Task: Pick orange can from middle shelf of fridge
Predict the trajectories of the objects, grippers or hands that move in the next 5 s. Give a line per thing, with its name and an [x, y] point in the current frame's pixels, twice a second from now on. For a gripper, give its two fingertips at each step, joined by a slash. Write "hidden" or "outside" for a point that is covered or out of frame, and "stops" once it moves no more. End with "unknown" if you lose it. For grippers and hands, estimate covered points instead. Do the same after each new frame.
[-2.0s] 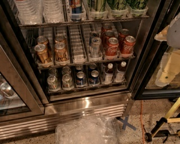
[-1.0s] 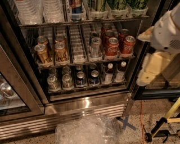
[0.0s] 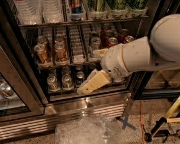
robot gripper with yellow fingers: [94, 52]/[78, 93] [81, 56]/[64, 97] [69, 60]/[49, 101] [58, 67]/[34, 107] [49, 82]/[17, 119] [43, 81]/[9, 119] [41, 79]/[8, 115] [41, 73]/[6, 103] [40, 72]/[0, 98] [41, 72]/[0, 94] [44, 70]/[0, 91]

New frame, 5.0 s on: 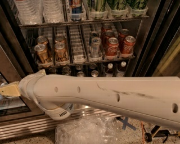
robot gripper with yellow fingers: [44, 70]/[0, 91] [47, 75]/[3, 91] [49, 81]/[6, 92] [54, 83]/[12, 90] [63, 82]/[22, 84] [70, 79]/[29, 79] [73, 77]/[33, 76] [67, 73]/[38, 72] [60, 68]/[42, 67] [60, 65]/[38, 65] [59, 63]/[34, 62]

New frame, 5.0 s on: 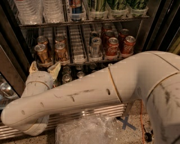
orange can: [43, 54] [43, 54] [43, 54] [44, 53] [44, 53] [43, 53] [43, 53] [43, 53] [43, 52] [41, 50] [40, 48]
robot gripper with yellow fingers: [59, 63]/[34, 62] [60, 60]/[36, 60] [61, 59]/[37, 59] [62, 55]/[36, 55] [55, 51]/[34, 52] [56, 51]/[33, 52] [53, 51]/[34, 52] [51, 51]/[34, 52] [51, 50]/[33, 51] [50, 48]/[31, 49] [49, 46]/[28, 46]

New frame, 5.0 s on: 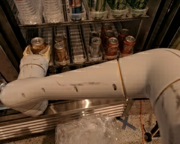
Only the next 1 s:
orange can: [40, 48] [43, 56] [44, 59]
robot gripper with yellow fingers: [49, 46]/[28, 46] [52, 53]/[31, 53] [54, 57]/[32, 57]

